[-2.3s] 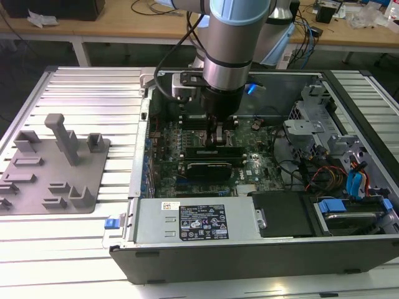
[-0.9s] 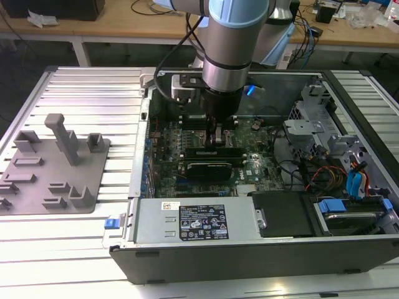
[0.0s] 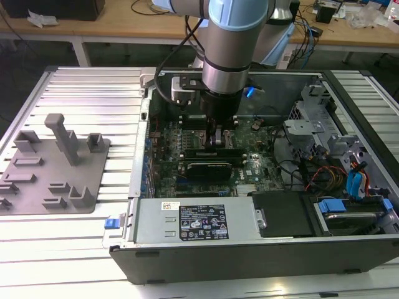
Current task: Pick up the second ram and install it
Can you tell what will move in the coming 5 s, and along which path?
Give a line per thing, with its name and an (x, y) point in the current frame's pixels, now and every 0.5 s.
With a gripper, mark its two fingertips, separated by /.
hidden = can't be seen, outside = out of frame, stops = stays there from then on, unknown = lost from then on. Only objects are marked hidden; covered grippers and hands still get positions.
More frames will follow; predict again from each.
gripper: (207, 157)/(207, 157) (207, 158)/(207, 158) (207, 159)/(207, 159) (207, 159)/(207, 159) (207, 156)/(207, 159) (208, 146)/(209, 149) (215, 146)/(215, 149) stops

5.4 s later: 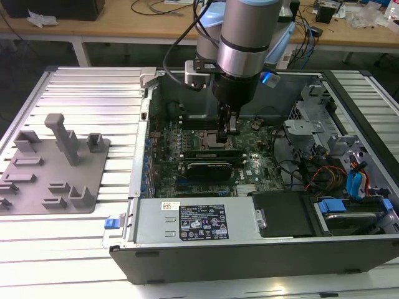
gripper: (220, 147)/(220, 147) (232, 147)/(232, 147) (234, 148)/(234, 148) (238, 152)/(238, 152) (239, 155)/(239, 155) (239, 156)/(239, 156) (239, 157)/(239, 157) (239, 156)/(239, 156) (237, 153)/(237, 153) (217, 154)/(217, 154) (205, 154)/(205, 154)

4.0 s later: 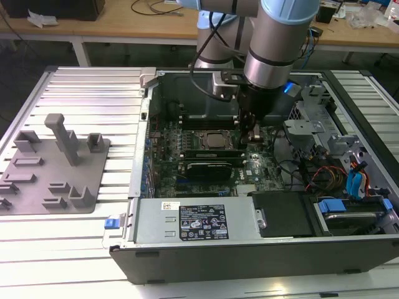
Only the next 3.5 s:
gripper: (237, 153)/(237, 153) (217, 154)/(217, 154) (205, 154)/(205, 154) (202, 155)/(202, 155) (200, 157)/(200, 157) (200, 157)/(200, 157) (201, 153)/(201, 153) (207, 153)/(207, 153)

